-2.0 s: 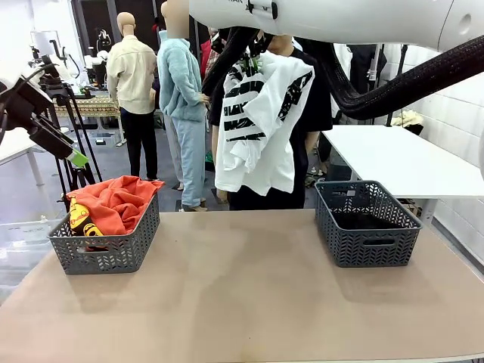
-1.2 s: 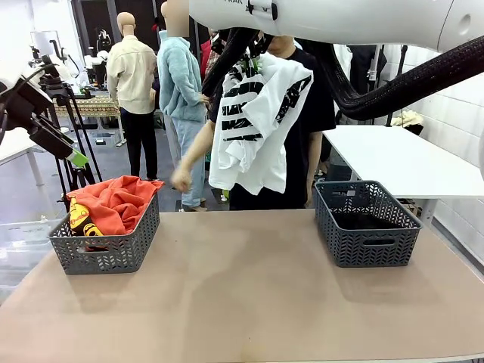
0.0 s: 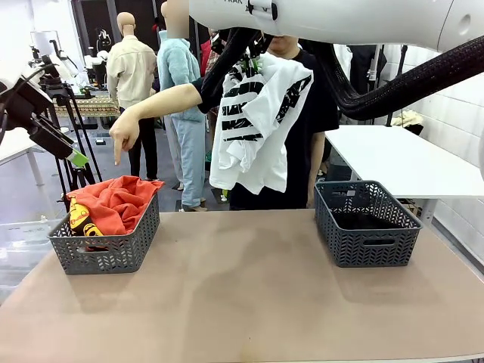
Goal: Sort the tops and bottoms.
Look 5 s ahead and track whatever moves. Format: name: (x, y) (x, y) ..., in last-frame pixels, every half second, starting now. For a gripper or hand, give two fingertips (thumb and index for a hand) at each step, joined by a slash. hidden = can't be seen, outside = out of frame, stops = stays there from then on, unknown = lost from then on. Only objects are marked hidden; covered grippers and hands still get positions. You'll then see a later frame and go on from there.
white T-shirt with black print: (258, 123) (258, 123) (228, 123) (197, 123) (186, 124) (156, 132) (125, 141) (123, 146) (118, 160) (112, 179) (108, 195)
hand on the left: (123, 147)/(117, 165) (122, 144)/(115, 163) (121, 142)/(114, 160) (119, 140)/(112, 156) (119, 139)/(112, 155) (119, 139)/(113, 154) (206, 169)/(203, 175) outside outside outside outside
robot's left gripper: (83, 163)/(71, 146) (76, 161)/(64, 144) (28, 143)/(12, 122) outside stops
robot's right gripper: (254, 68)/(249, 70) (254, 68)/(249, 70) (237, 68)/(232, 69) (185, 68)/(179, 69) (196, 66)/(191, 67) (154, 81)/(149, 82) (130, 92)/(124, 93) (132, 91)/(127, 92) (116, 131)/(111, 132) (112, 171)/(107, 171) (115, 172)/(110, 173)

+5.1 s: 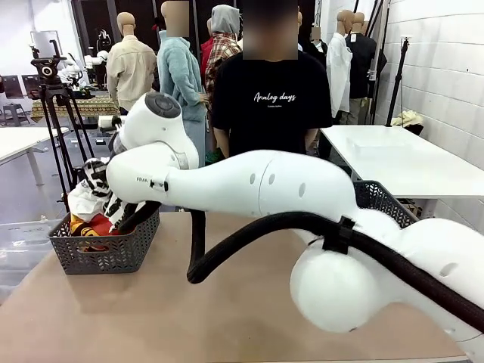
white T-shirt with black print: (109, 197) (110, 204) (110, 207) (109, 207) (107, 207) (107, 207) (109, 207) (112, 207) stops
robot's right gripper: (115, 179)/(110, 179) (120, 211)/(115, 212) (111, 211)/(104, 213) (114, 199)/(92, 205) (121, 193)/(90, 203) (116, 192)/(84, 203) (114, 183)/(82, 195) stops

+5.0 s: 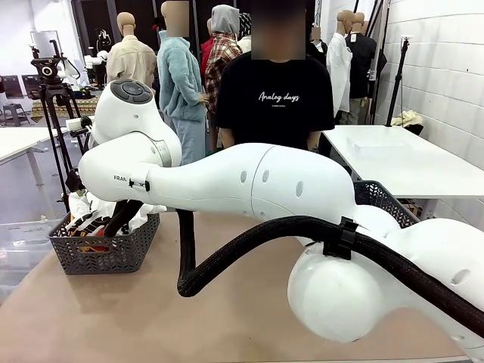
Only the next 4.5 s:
white plastic basket: (377, 144) (377, 144) (377, 144) (377, 144) hidden hidden (378, 143) (365, 138) (294, 145) (240, 197)
hand on the left: outside outside outside (230, 208)/(225, 214) (244, 209)/(237, 217) (255, 209)/(250, 219) (245, 209)/(239, 218) (247, 196)/(245, 206) (240, 150)/(251, 166) (201, 173)/(204, 186)
hand on the right: outside outside outside outside outside outside (357, 147)/(357, 141) (348, 129)/(349, 145) (307, 138)/(307, 151) (250, 178)/(257, 187)
robot's right gripper: (114, 180)/(81, 191) (114, 180)/(81, 191) (114, 180)/(81, 191) (114, 164)/(80, 174) (135, 106)/(96, 111) (151, 82)/(106, 85) (137, 66)/(83, 66) (135, 63)/(79, 55) (134, 58)/(78, 49) (135, 59)/(79, 49)

